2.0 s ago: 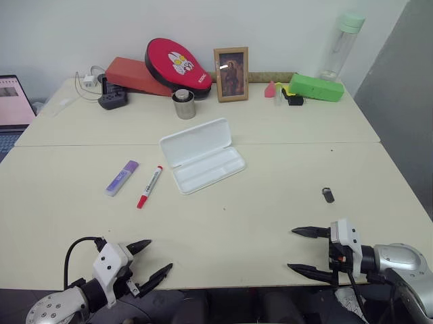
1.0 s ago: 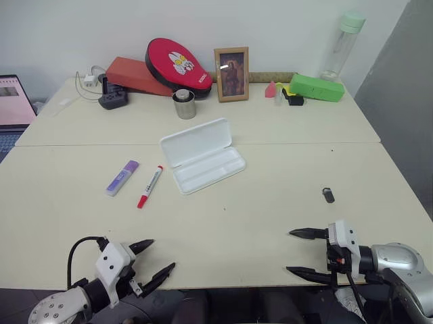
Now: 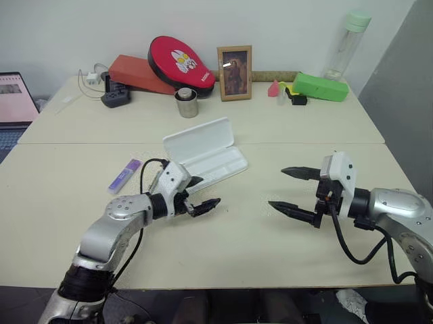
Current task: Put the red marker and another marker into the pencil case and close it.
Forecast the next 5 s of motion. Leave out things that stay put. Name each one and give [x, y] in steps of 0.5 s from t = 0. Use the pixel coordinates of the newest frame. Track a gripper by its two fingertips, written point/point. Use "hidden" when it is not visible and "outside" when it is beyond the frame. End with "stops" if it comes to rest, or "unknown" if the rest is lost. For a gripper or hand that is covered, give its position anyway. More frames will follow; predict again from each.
white hinged pencil case: [204, 156] [208, 156] [211, 156] [211, 161] [230, 178] stops
red and white marker: [150, 187] [150, 187] [150, 187] [150, 187] [150, 187] [150, 187] [150, 187] [150, 187] [152, 187] [155, 188] [163, 189]
left gripper: [204, 179]/[221, 199] [211, 180]/[222, 194] [218, 181]/[224, 190] [222, 186]/[226, 190] [231, 205]/[234, 210] [233, 207]/[236, 215] [225, 203]/[230, 220] [184, 190]/[200, 208] [159, 184]/[176, 195] [158, 183]/[169, 189] [163, 183]/[170, 186]
right gripper: [281, 170]/[268, 202] [283, 165]/[269, 196] [286, 159]/[271, 190] [289, 157]/[273, 187] [295, 162]/[278, 193] [295, 167]/[279, 200] [290, 166]/[275, 200] [282, 160]/[269, 196] [274, 162]/[263, 197] stops

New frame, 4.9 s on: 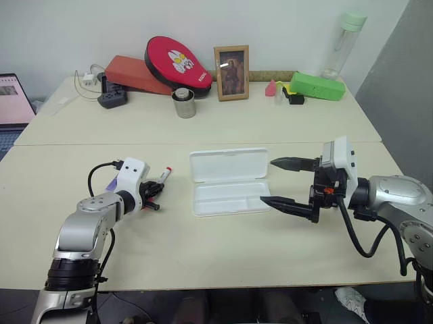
red and white marker: [158, 188] [185, 190] [212, 191] [230, 190] [233, 186] stops
left gripper: [158, 183]/[164, 185] [186, 185]/[191, 189] [214, 187]/[218, 193] [233, 186]/[235, 194] [236, 182]/[238, 190] [237, 175]/[243, 197] [237, 175]/[245, 203] [177, 173]/[193, 194] [111, 172]/[137, 184] [113, 179]/[133, 185] [118, 182]/[131, 186]
right gripper: [270, 162]/[260, 197] [279, 165]/[267, 200] [288, 168]/[273, 203] [294, 171]/[278, 205] [295, 172]/[279, 206] [296, 173]/[279, 207] [294, 170]/[278, 205] [277, 168]/[267, 206] [260, 167]/[255, 208] stops

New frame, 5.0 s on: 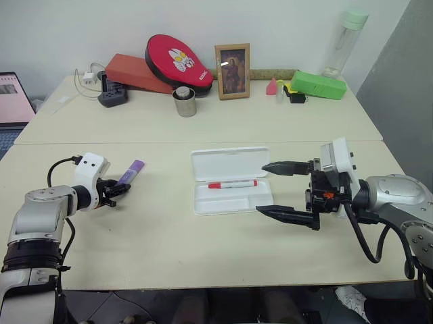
flat purple marker: [128, 178] [170, 206] [212, 205] [223, 203] stops
small black USB drive: hidden hidden [328, 195] [328, 195] [328, 195] [328, 195] [328, 195] [326, 191] [319, 181] [275, 180] [259, 197]
left gripper: [118, 182]/[131, 186] [159, 203]/[164, 216] [201, 199]/[204, 213] [213, 196]/[215, 210] [217, 196]/[218, 211] [229, 183]/[233, 211] [259, 159]/[268, 191] [271, 148]/[282, 181] [266, 148]/[277, 182] [225, 163]/[234, 196] [204, 169]/[214, 202]
right gripper: [261, 167]/[255, 207] [277, 167]/[269, 206] [283, 172]/[270, 209] [285, 173]/[270, 210] [286, 174]/[270, 210] [306, 166]/[285, 192] [328, 179]/[309, 193] [331, 185]/[318, 193] [322, 178]/[314, 182] [275, 176]/[270, 181] [259, 192]/[255, 199]

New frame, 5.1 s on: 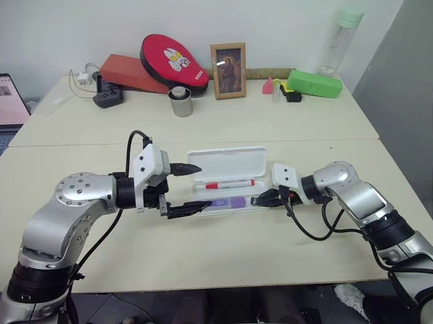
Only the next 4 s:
white hinged pencil case: [229, 181] [229, 182] [229, 182] [229, 182] [229, 182] [229, 191] [229, 198] stops
left gripper: [202, 169]/[212, 202] [204, 167]/[214, 200] [185, 145]/[202, 174] [168, 131]/[189, 156] [168, 134]/[189, 158] [171, 143]/[190, 170] [181, 167]/[195, 198] [175, 160]/[191, 186] [135, 149]/[158, 164]
right gripper: [259, 196]/[255, 203] [256, 191]/[256, 209] [252, 147]/[248, 164] [246, 122]/[241, 134] [244, 139]/[242, 142] [243, 165]/[242, 168] [244, 188]/[243, 191] [246, 184]/[244, 188] [296, 152]/[290, 159]

